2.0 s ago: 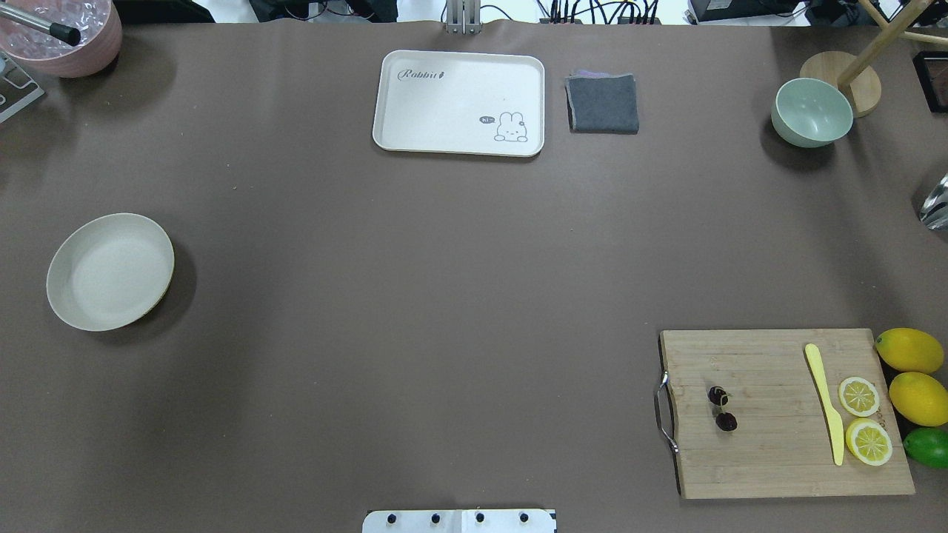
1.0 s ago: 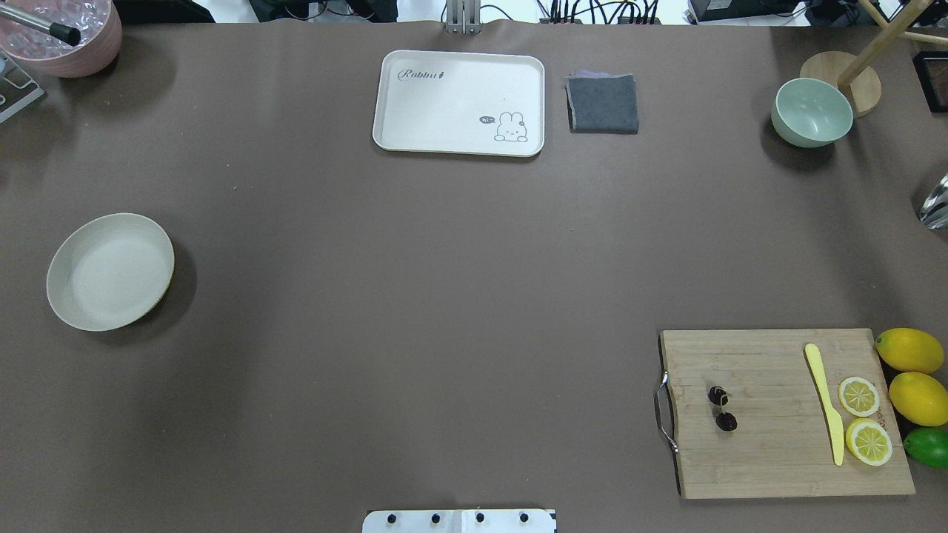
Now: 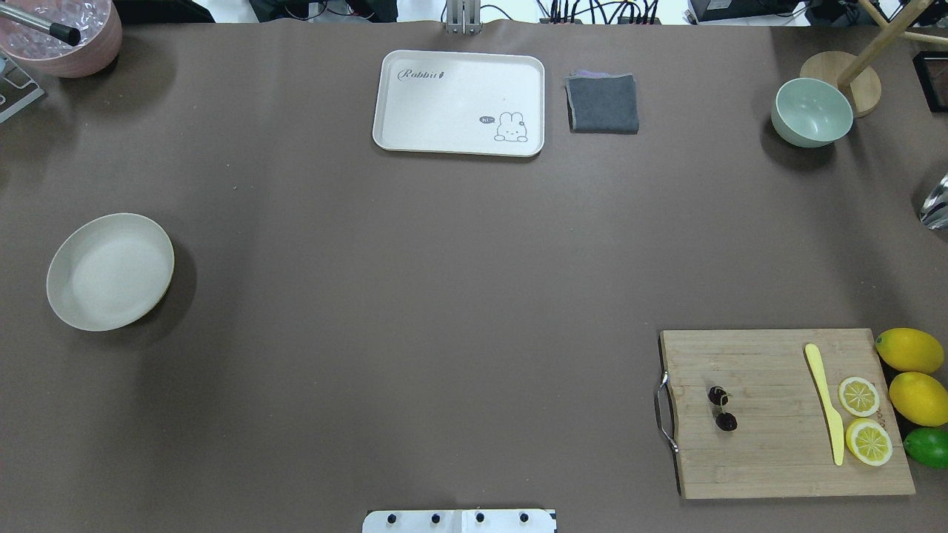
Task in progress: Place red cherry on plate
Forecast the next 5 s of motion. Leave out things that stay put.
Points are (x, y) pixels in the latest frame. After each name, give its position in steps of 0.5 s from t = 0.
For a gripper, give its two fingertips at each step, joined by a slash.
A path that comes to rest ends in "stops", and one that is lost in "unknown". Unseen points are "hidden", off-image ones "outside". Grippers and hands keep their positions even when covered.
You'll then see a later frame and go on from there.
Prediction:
round cream plate: (111, 272) (111, 272) (111, 272) (111, 272) (111, 272) (111, 272) (111, 272) (111, 272) (111, 277) (119, 276) (168, 210)
robot's left gripper: outside outside outside outside/(15, 170) (20, 212)/(65, 214) (17, 249)/(60, 252) (28, 265)/(68, 267) (34, 268)/(68, 271) (57, 276)/(63, 276) (71, 274)/(73, 275) (106, 199)/(109, 199)

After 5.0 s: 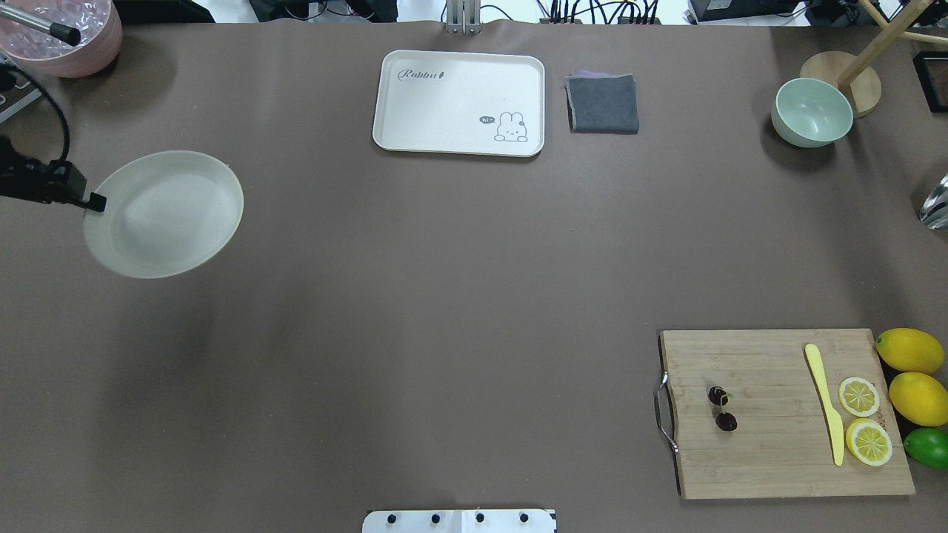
round cream plate: (163, 215) (263, 159) (393, 205) (435, 237) (464, 265) (472, 281) (470, 295) stops
robot's left gripper: (102, 205)/(104, 205) (225, 150)/(228, 150) (329, 200)/(332, 199) (372, 231)/(374, 231) (403, 264)/(406, 264) (411, 286)/(413, 286) (397, 292)/(414, 289) (275, 244)/(325, 233) (33, 176)/(86, 168) outside outside

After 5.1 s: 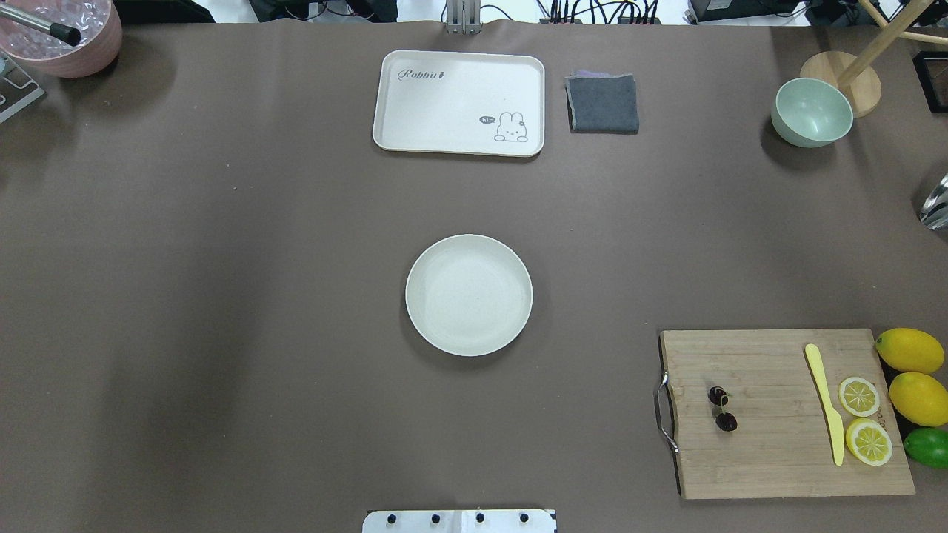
pair of dark red cherries: (723, 409) (723, 409) (723, 409) (723, 409) (723, 409) (723, 409) (723, 409) (723, 409) (719, 409) (734, 383) (742, 300)
robot's right gripper: outside outside (878, 225)/(930, 219) (757, 271)/(810, 268) (692, 328)/(748, 324) (681, 384)/(737, 376) (694, 397)/(744, 389) (701, 397)/(727, 393) (710, 392)/(712, 392) (730, 359)/(732, 359) (761, 274)/(763, 274)

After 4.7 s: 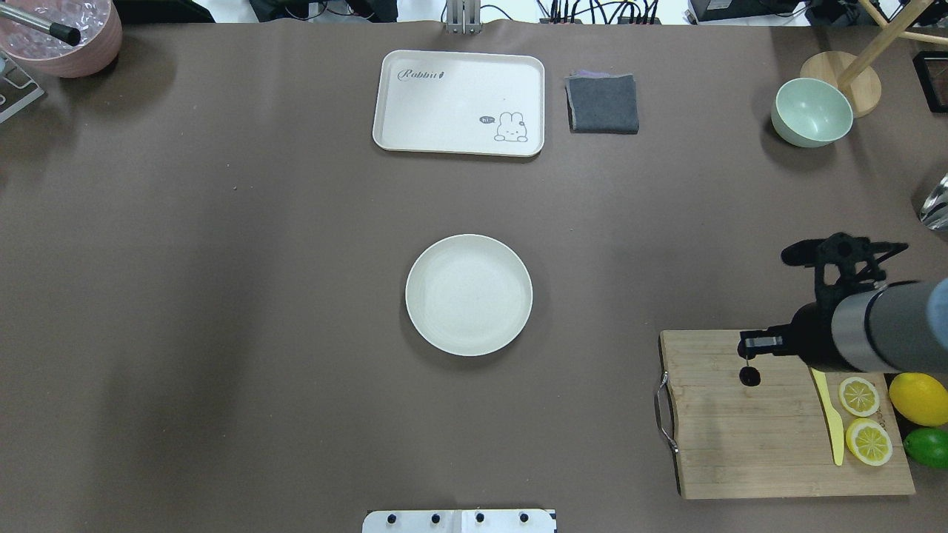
pair of dark red cherries: (748, 363) (738, 262) (626, 226) (521, 229) (475, 259) (462, 277) (461, 290) (461, 301) stops
robot's right gripper: (750, 337)/(752, 337) (745, 234)/(747, 234) (622, 165)/(625, 165) (513, 210)/(515, 210) (458, 245)/(460, 245) (452, 273)/(453, 273) (455, 284)/(457, 284) (447, 283)/(462, 283) (513, 235)/(575, 233) (697, 156)/(762, 148) (927, 117)/outside

